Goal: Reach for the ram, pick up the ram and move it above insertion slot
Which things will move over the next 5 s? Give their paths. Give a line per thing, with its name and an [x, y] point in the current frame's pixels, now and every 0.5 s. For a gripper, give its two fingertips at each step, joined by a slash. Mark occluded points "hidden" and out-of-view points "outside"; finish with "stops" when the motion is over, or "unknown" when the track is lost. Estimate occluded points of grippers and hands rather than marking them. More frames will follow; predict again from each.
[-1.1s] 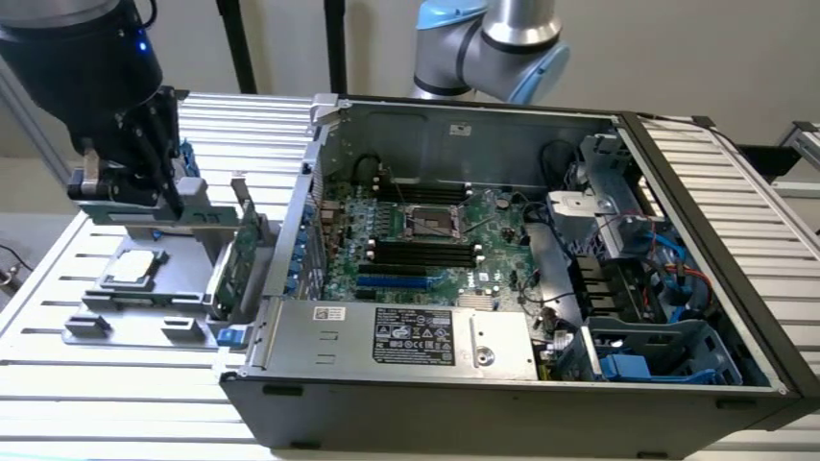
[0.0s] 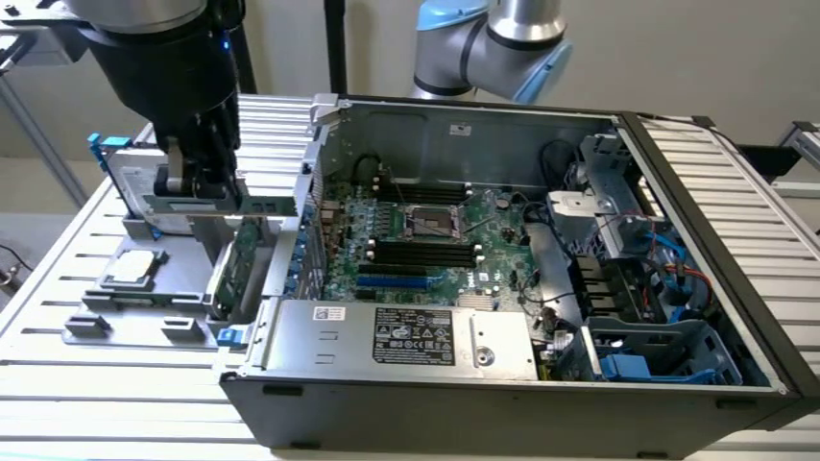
green RAM module: [220, 205] [245, 201] [271, 198] [294, 195] [314, 192] [334, 189] [354, 187] [372, 184] [383, 179] [392, 175] [401, 172]
gripper: [238, 204]/[237, 207] [264, 199]/[264, 202] [289, 196]/[289, 199] [314, 195]/[314, 198] [339, 195]/[339, 197] [362, 193]/[362, 196] [376, 189]/[376, 192] [387, 184]/[387, 187] [398, 180]/[398, 182] [409, 176]/[409, 178] [419, 172]/[419, 175]

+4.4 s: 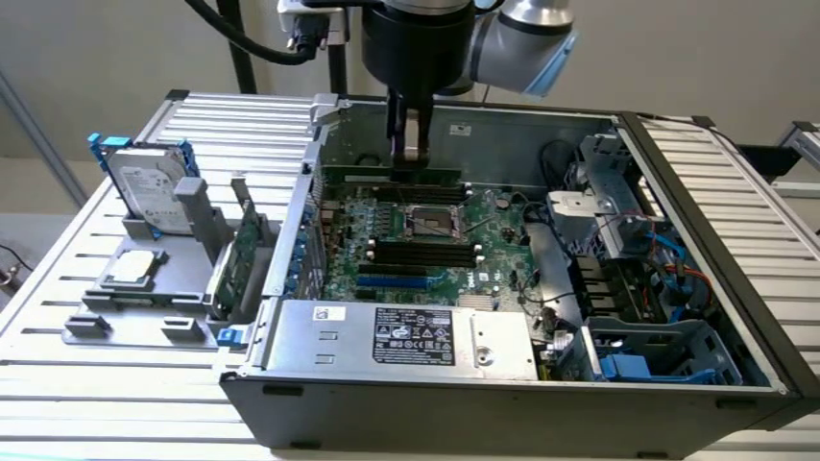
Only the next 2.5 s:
green RAM module: [391, 175] [399, 172] [407, 169] [414, 166] stops
gripper: [407, 176]/[407, 179] [417, 173]/[417, 176] [424, 169]/[425, 172] [428, 166]/[428, 168] stops

